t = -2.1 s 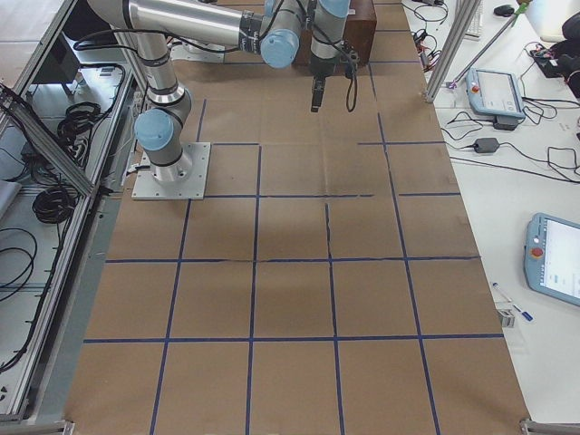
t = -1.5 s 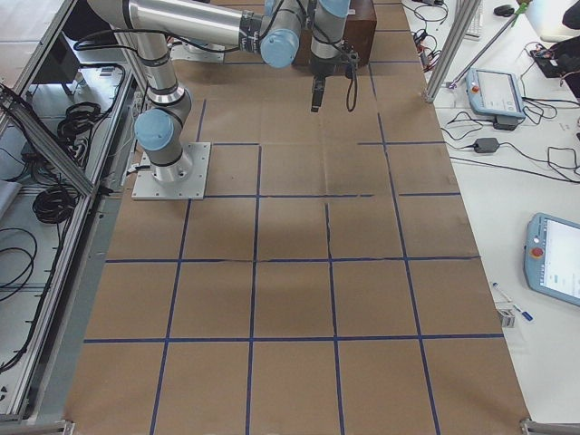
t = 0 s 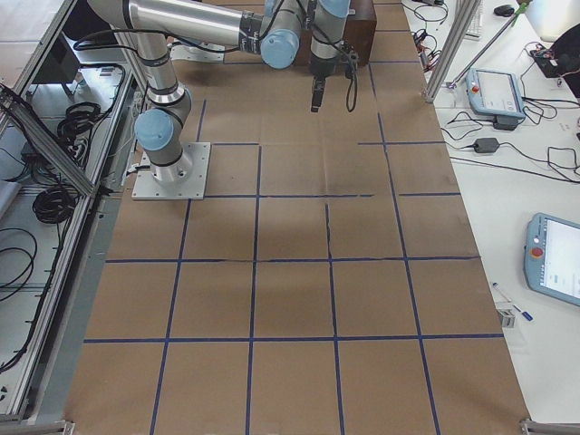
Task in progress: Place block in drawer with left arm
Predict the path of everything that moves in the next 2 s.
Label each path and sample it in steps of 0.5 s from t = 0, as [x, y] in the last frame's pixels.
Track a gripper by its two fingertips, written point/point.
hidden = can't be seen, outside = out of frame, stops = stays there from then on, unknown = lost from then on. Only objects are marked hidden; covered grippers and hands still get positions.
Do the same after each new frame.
robot's left gripper: outside outside outside outside outside/[316, 3]

